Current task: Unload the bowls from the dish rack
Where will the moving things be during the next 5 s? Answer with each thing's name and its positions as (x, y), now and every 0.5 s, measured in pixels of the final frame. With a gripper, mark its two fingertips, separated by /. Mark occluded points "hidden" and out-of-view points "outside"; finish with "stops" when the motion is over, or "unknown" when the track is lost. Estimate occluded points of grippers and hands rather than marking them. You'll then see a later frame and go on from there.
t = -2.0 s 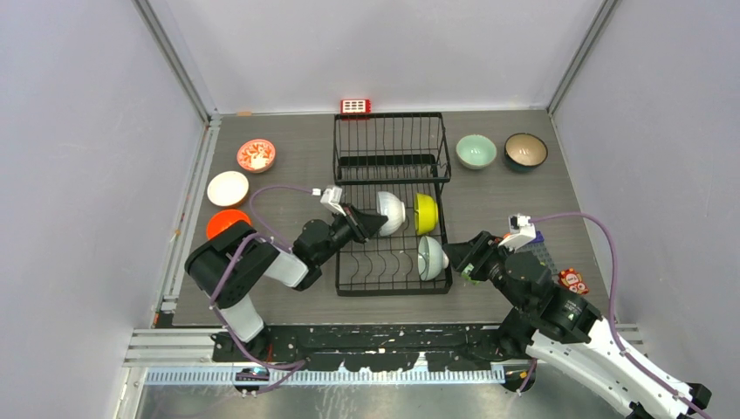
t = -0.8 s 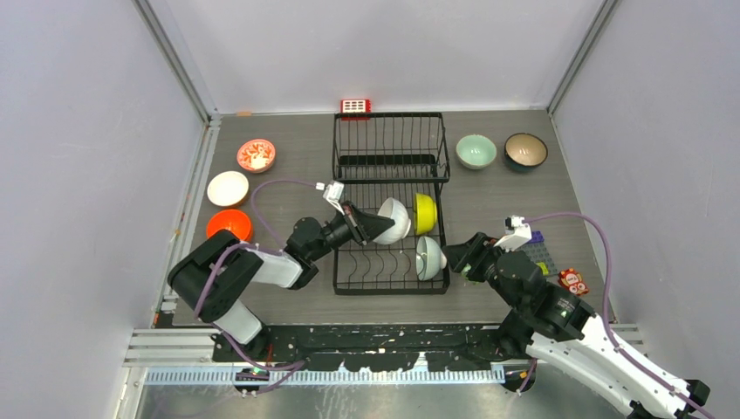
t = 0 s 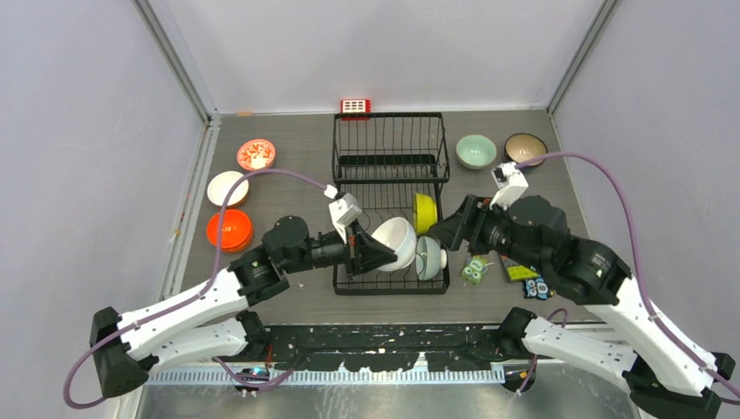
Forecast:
white bowl: (394, 244) (371, 248) (360, 252) (358, 253) (361, 255) (382, 250) (440, 225) (496, 195) stops
robot's left gripper: (396, 253)/(396, 254) (373, 269)/(373, 270) (372, 281)/(373, 282) (371, 281)/(372, 282) (370, 280)/(370, 281) (354, 249)/(373, 291) (327, 241)/(352, 276) (315, 250)/(347, 266) (309, 259)/(341, 267) (310, 264)/(341, 270) (313, 265)/(345, 272)
robot's right gripper: (430, 228)/(451, 228) (413, 236)/(439, 234) (394, 245)/(420, 242) (379, 245)/(399, 241) (379, 251)/(383, 250) (394, 248)/(396, 247) (479, 213)/(481, 212) (528, 218)/(529, 219) (516, 205)/(517, 206) stops

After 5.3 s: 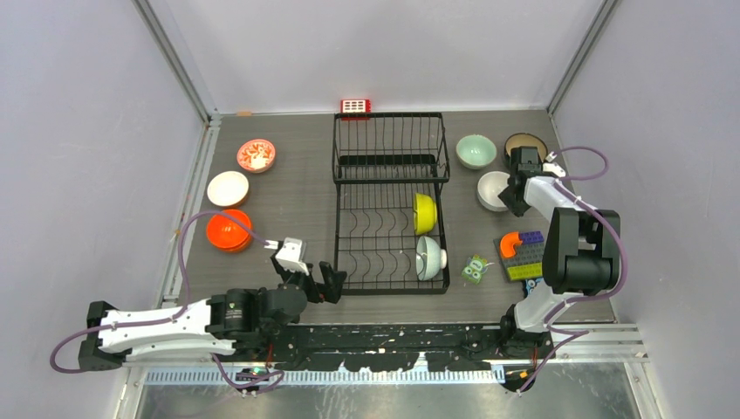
robot's left gripper: (314, 265)/(346, 272) (321, 264)/(353, 273) (358, 243)/(388, 246) (400, 226)/(421, 224) (409, 217)/(426, 216) (416, 210)/(427, 211) (417, 213)/(424, 213) stops
robot's right gripper: (509, 204)/(516, 211) (514, 181)/(535, 206) (485, 202)/(507, 221) (466, 231)/(486, 246) (462, 236)/(482, 250) (460, 235)/(479, 247) (459, 235)/(478, 246) (458, 235)/(478, 246) (456, 233)/(475, 244) (449, 233)/(466, 245) (448, 227)/(465, 239)

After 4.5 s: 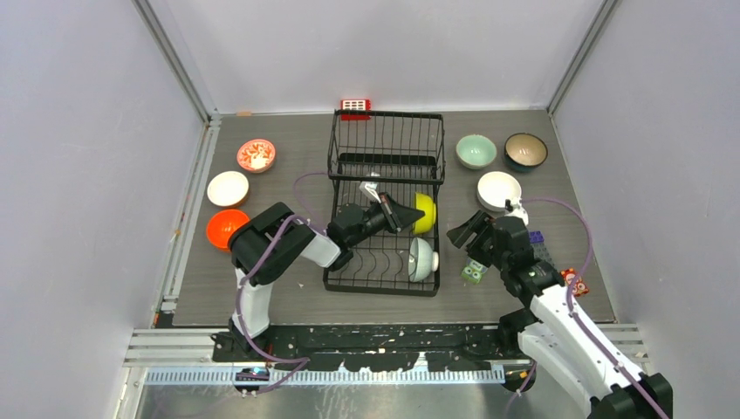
pale green footed bowl: (422, 259) (419, 261) (417, 265) (407, 269) (404, 268) (403, 267) (403, 266) (404, 264) (405, 263) (407, 260) (410, 255)
robot's left gripper: (423, 211)/(423, 211) (423, 212)/(423, 212) (423, 214)/(423, 214) (411, 216)/(411, 216) (410, 214)/(411, 214) (411, 211)/(411, 211) (409, 207)/(409, 207) (410, 205)/(411, 204) (412, 201)/(412, 201) (412, 200)/(412, 200) (415, 193)/(415, 192)
robot's right gripper: (449, 233)/(467, 245) (448, 227)/(465, 239) (446, 228)/(462, 239) (438, 228)/(453, 239) (427, 235)/(439, 242) (424, 242)/(432, 246) (426, 239)/(430, 241) (427, 238)/(435, 242) (428, 237)/(438, 241) (430, 236)/(433, 238) (431, 234)/(441, 239)

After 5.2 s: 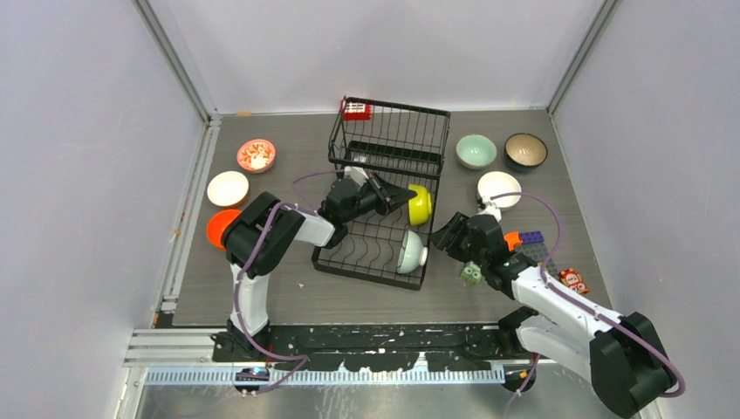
yellow bowl: (420, 204) (418, 203) (416, 202) (413, 203) (409, 205) (408, 207) (408, 209) (406, 212) (406, 219) (407, 223) (411, 216)
pale green footed bowl: (412, 252) (411, 251) (411, 249) (409, 249) (405, 252) (404, 254) (403, 256) (402, 258) (407, 264) (413, 268) (422, 260)
black wire dish rack: (380, 193) (379, 193) (377, 192) (373, 192) (368, 194) (367, 196) (368, 198) (368, 200) (368, 207) (370, 214) (378, 210)
robot's left gripper: (415, 192)/(415, 191) (414, 190)/(414, 190) (413, 189)/(413, 188) (403, 192)/(404, 191) (402, 194)/(403, 193) (408, 197)/(408, 197) (406, 200)/(406, 199) (399, 208)/(406, 200) (377, 242)/(393, 235) (354, 240)/(373, 244) (314, 241)/(340, 243)
robot's right gripper: (432, 236)/(445, 243) (434, 236)/(438, 238) (432, 226)/(435, 228) (425, 217)/(427, 219) (420, 217)/(429, 223) (424, 213)/(436, 220) (422, 217)/(434, 224) (427, 220)/(441, 228) (420, 235)/(434, 241) (420, 246)/(428, 249) (432, 236)/(436, 237)

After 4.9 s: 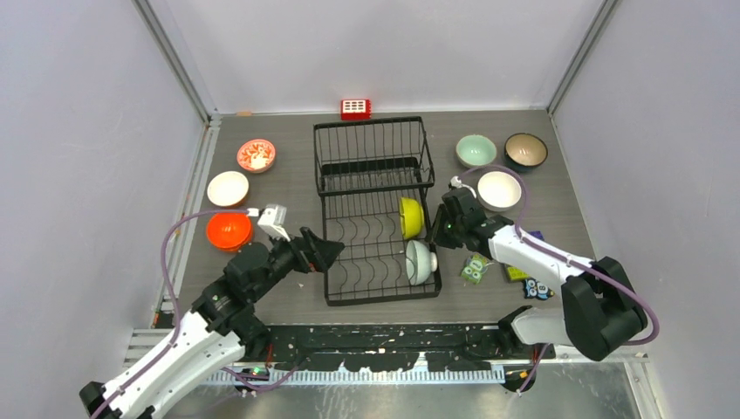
yellow bowl: (410, 218) (418, 206) (419, 206) (417, 206) (408, 200) (394, 188) (388, 191) stops
pale green footed bowl: (421, 262) (431, 249) (431, 249) (430, 249) (426, 240) (424, 220) (432, 210) stops
black wire dish rack: (377, 211) (387, 201) (387, 201) (386, 203) (378, 200) (371, 189) (376, 182) stops
robot's left gripper: (318, 241)/(343, 243) (304, 245)/(337, 242) (329, 233)/(344, 232) (337, 237)/(338, 237) (331, 242)/(332, 241) (336, 229)/(337, 228) (348, 238)/(356, 234) (345, 239)/(368, 232) (391, 236)/(416, 236) (423, 223)/(448, 221) (435, 209)/(454, 206)
robot's right gripper: (430, 238)/(434, 239) (435, 210)/(453, 215) (451, 221)/(471, 229) (441, 237)/(452, 244) (429, 225)/(436, 228) (416, 191)/(429, 194) (422, 175)/(445, 180) (437, 164)/(462, 170) (454, 205)/(479, 209) (479, 213)/(501, 223) (482, 221)/(503, 231)

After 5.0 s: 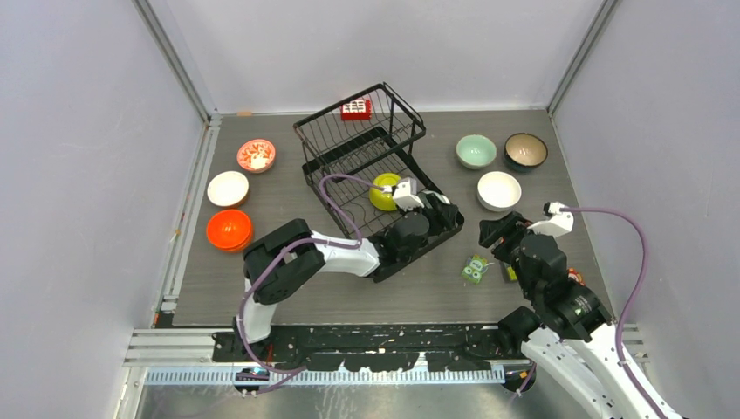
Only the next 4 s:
pale green footed bowl: (434, 208) (434, 208) (431, 210) (429, 212) (428, 213) (429, 213) (429, 213) (435, 204) (444, 192)
robot's left gripper: (436, 208)/(454, 205) (441, 204)/(442, 204) (435, 209)/(436, 209) (431, 209)/(431, 209) (430, 210)/(431, 209) (431, 211)/(432, 210) (431, 212)/(431, 211) (431, 214)/(432, 214) (439, 197)/(440, 197)
robot's right gripper: (482, 222)/(503, 232) (480, 225)/(501, 235) (464, 226)/(484, 237) (463, 220)/(478, 232) (455, 223)/(464, 230) (453, 225)/(461, 231) (454, 224)/(462, 230) (454, 227)/(459, 231) (452, 224)/(456, 227)

